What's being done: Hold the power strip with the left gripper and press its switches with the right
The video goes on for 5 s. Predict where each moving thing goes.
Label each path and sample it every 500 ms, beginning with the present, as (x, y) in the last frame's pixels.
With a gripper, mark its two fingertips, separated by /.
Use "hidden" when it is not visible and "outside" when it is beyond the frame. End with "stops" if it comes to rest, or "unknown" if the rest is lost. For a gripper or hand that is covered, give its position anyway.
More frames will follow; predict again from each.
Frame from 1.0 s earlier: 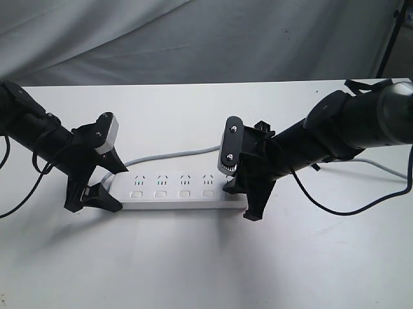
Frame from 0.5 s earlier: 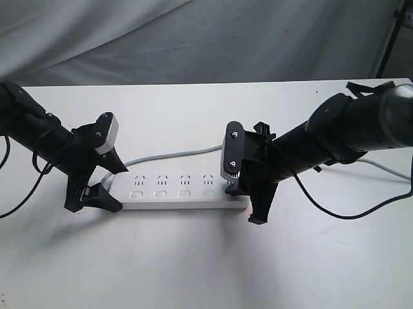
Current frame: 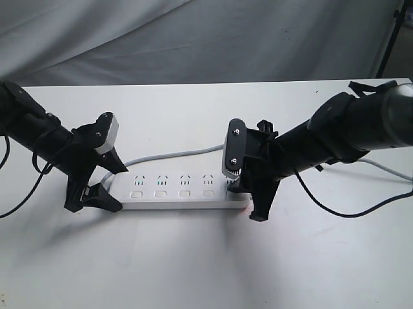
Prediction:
right gripper: (229, 187)/(228, 189) (226, 158)/(225, 161) (228, 137)/(226, 141) (269, 127)/(265, 134) (322, 105)/(317, 114) outside outside outside outside outside outside

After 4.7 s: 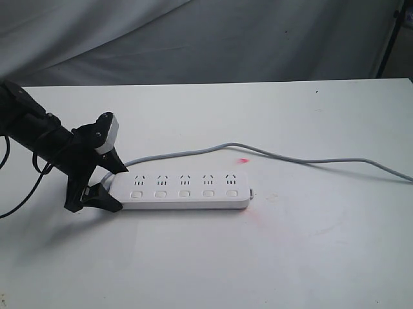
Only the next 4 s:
left gripper: (128, 171)/(122, 207) (131, 168)/(127, 204) (121, 128)/(124, 171) (79, 68)/(95, 105) (82, 72)/(84, 83) outside outside outside outside

